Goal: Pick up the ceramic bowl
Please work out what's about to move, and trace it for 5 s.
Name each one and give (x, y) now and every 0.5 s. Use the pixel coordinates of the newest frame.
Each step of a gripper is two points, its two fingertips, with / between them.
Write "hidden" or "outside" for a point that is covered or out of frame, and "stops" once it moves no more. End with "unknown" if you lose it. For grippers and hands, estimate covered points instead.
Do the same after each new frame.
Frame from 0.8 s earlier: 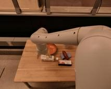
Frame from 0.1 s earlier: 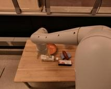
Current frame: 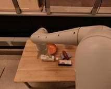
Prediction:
orange ceramic bowl: (49, 49) (49, 49) (49, 49) (49, 49) (49, 49) (49, 49) (49, 49) (49, 49) (49, 49) (50, 46) (52, 41)
robot's right gripper: (39, 59)/(49, 57) (39, 59)/(49, 57) (39, 59)/(49, 57) (39, 58)/(49, 56) (37, 49)/(47, 46) (38, 47)/(47, 43) (39, 46)/(47, 43) (35, 47)/(43, 44) (36, 52)/(43, 49) (39, 53)/(42, 52) (42, 47)/(43, 47)

